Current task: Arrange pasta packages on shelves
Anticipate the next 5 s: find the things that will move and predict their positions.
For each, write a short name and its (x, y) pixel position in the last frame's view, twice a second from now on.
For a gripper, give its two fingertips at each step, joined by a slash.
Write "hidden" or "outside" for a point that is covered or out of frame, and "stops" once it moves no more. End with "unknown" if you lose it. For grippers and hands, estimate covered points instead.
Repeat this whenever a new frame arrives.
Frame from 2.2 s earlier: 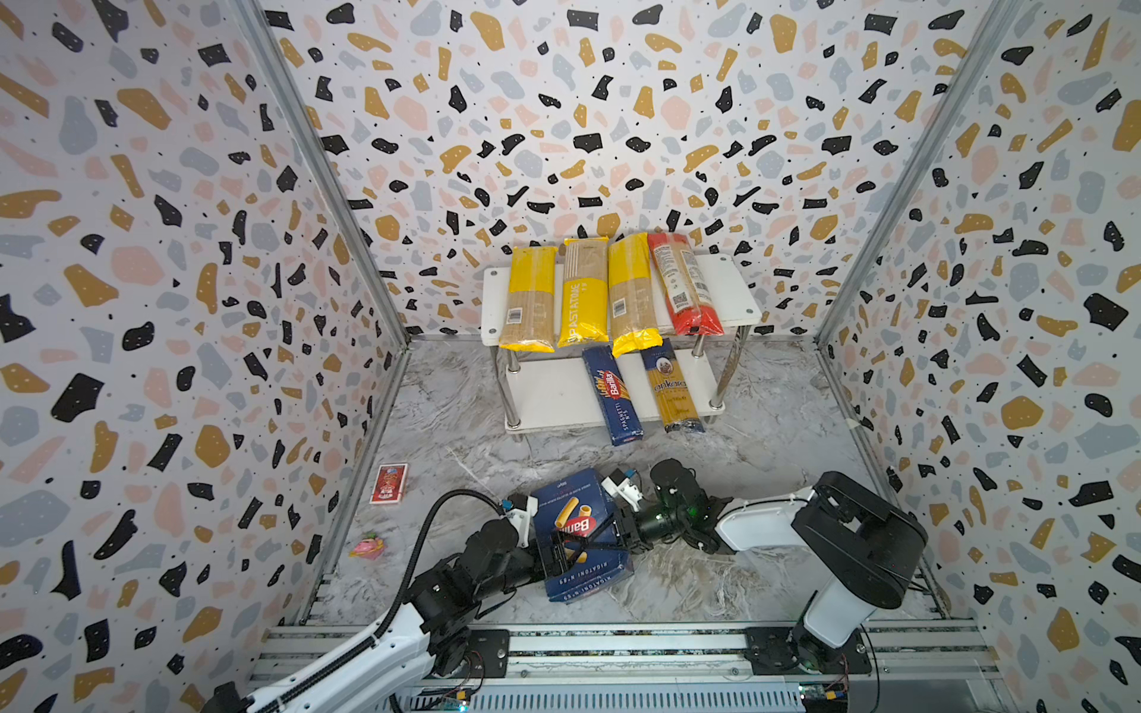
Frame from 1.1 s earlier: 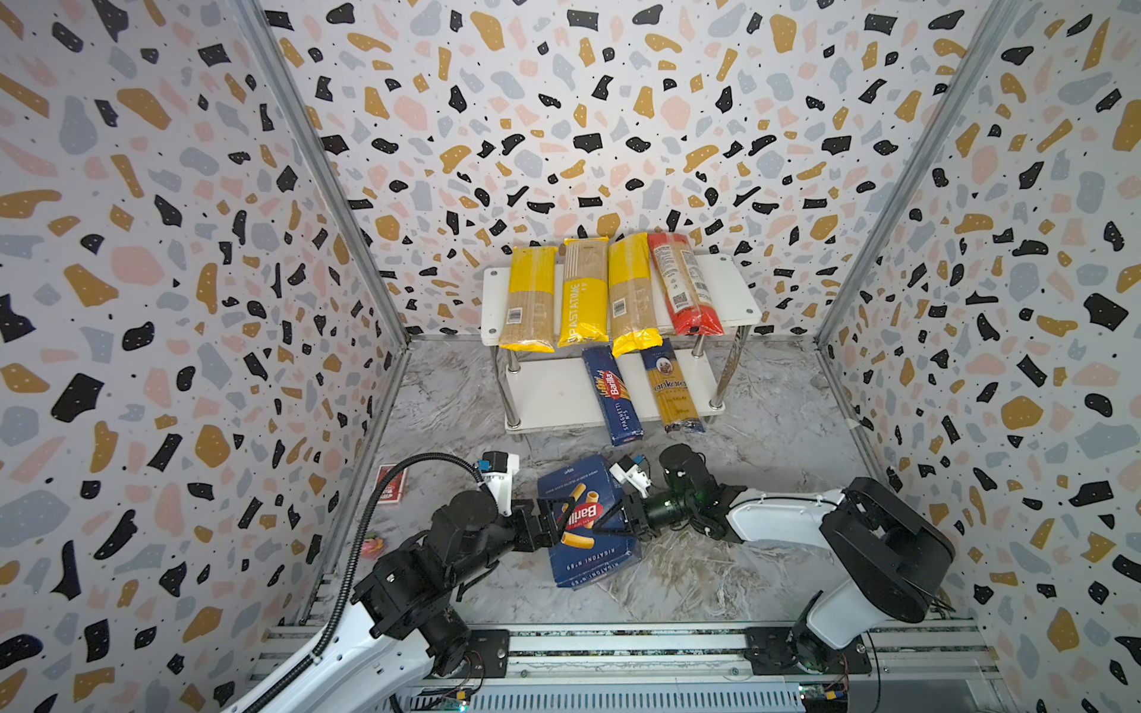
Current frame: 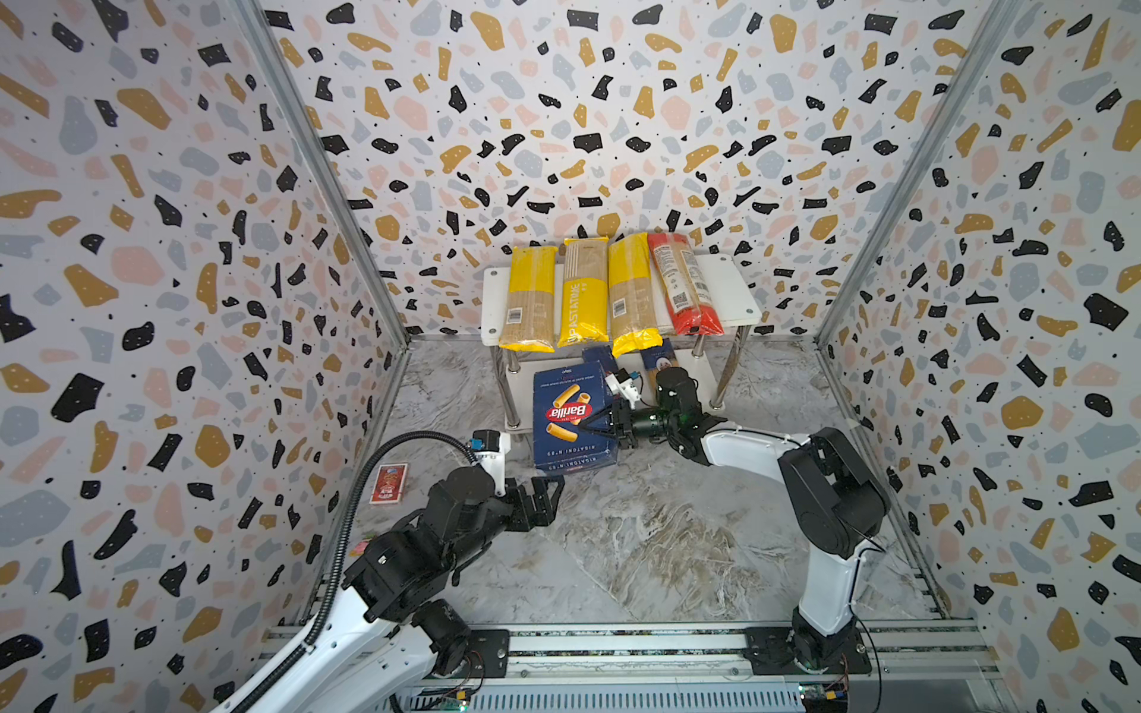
wide blue Barilla pasta box: (574, 417) (570, 405) (567, 394) (563, 388) (557, 385) stops
robot's right gripper: (578, 427)/(584, 434) (576, 411)/(581, 420) (572, 397)/(575, 406) (568, 382)/(572, 390) (561, 381)/(566, 390) (557, 380)/(566, 393) (569, 375)/(580, 391) (575, 381)/(588, 397) (559, 378)/(575, 391) (565, 385)/(584, 397) (575, 393)/(600, 401)

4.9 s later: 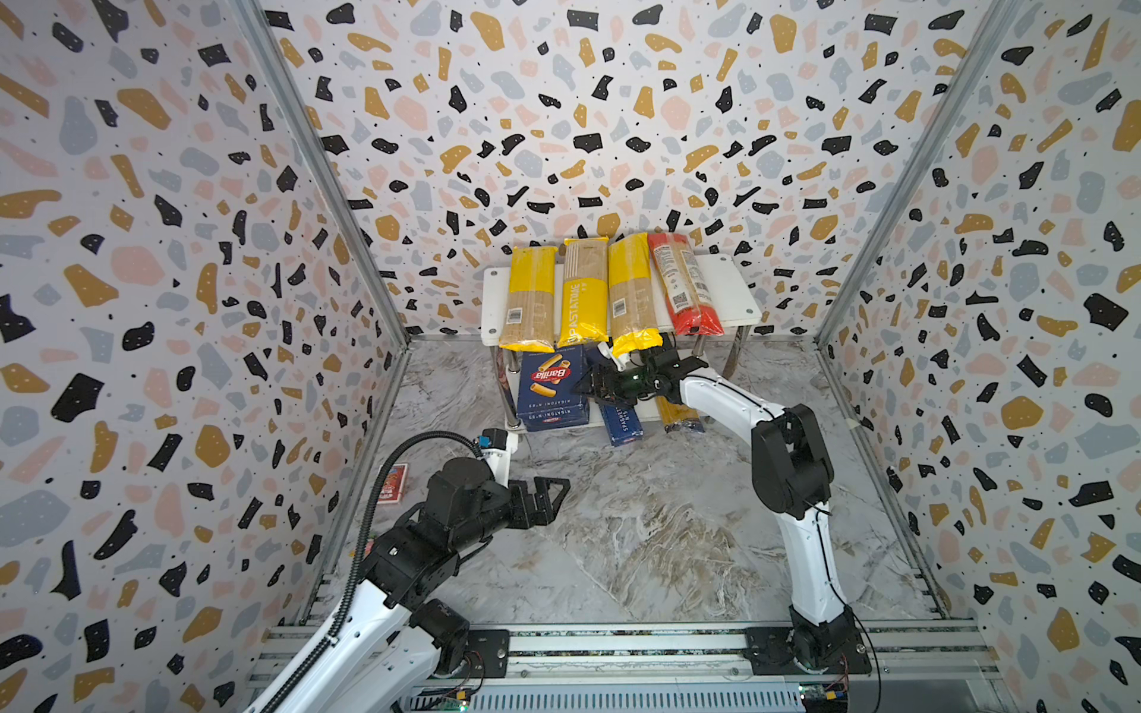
robot's left gripper: (529, 484)/(568, 484) (532, 483)/(571, 483) (533, 484)/(572, 483) (531, 483)/(571, 482) (509, 469)/(555, 465) (463, 451)/(515, 441) (449, 436)/(503, 427) (439, 442)/(490, 427) (414, 455)/(463, 435) (426, 453)/(472, 442) (428, 450)/(476, 440)
robot's right gripper: (571, 389)/(594, 399) (579, 410)/(610, 409) (591, 421)/(628, 411) (603, 434)/(640, 424) (627, 455)/(664, 442) (685, 465)/(726, 453) (732, 446)/(782, 443) (738, 433)/(789, 431) (739, 444)/(788, 445) (745, 448)/(793, 449) (746, 450)/(792, 451)

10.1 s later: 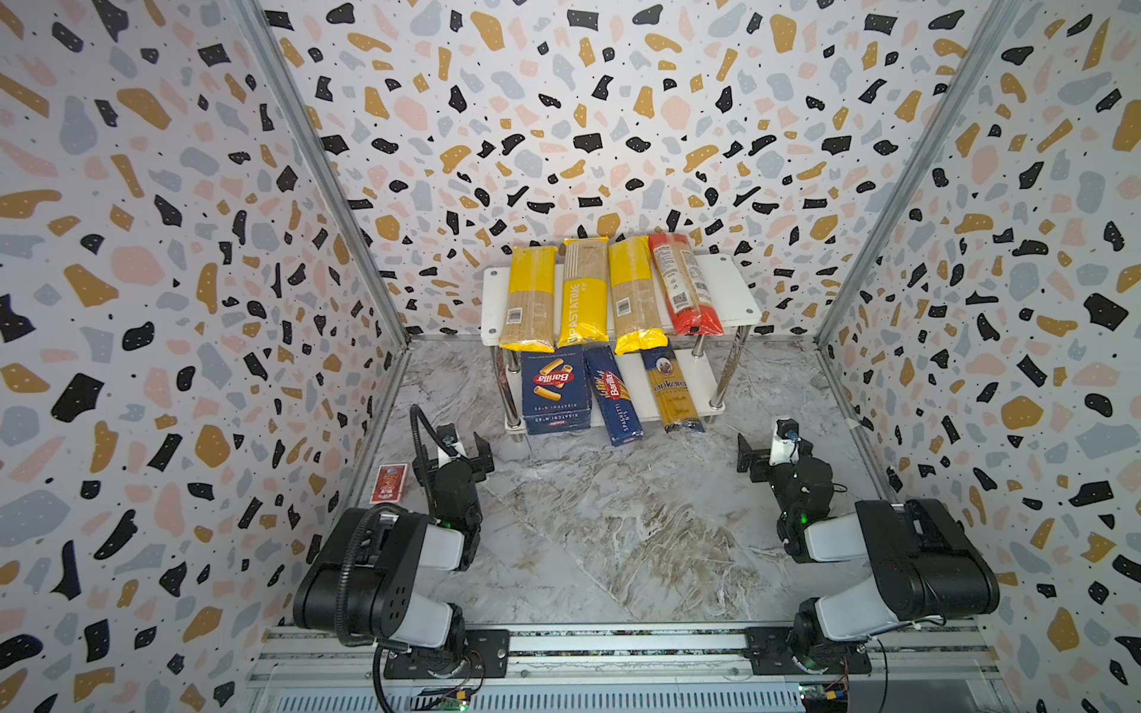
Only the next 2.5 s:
robot's left gripper: (426, 447)/(474, 436) (426, 447)/(474, 436) (426, 447)/(474, 436) (426, 447)/(474, 436) (420, 426)/(469, 413) (423, 455)/(470, 442)

